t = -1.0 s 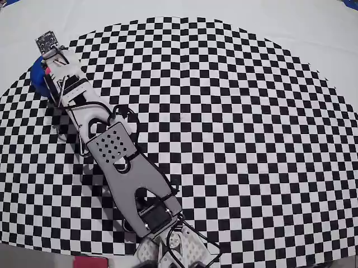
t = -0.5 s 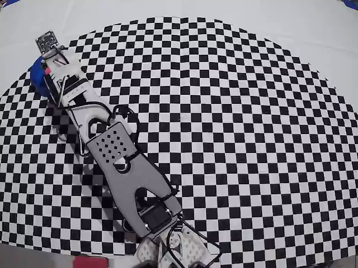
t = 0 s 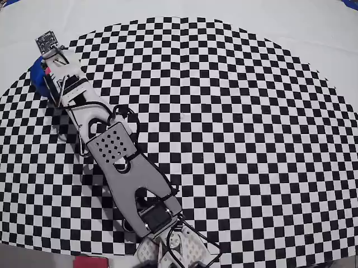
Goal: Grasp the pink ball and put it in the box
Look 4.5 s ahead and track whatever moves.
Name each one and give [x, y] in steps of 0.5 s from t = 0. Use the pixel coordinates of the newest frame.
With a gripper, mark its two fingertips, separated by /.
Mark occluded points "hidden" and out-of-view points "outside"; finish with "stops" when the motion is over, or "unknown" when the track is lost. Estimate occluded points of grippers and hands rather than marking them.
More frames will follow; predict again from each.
gripper: [53, 40]/[46, 45] [53, 39]/[36, 53] [62, 16]/[45, 22] outside [168, 55]/[168, 55] [166, 100]/[166, 100] [170, 118]/[170, 118] stops

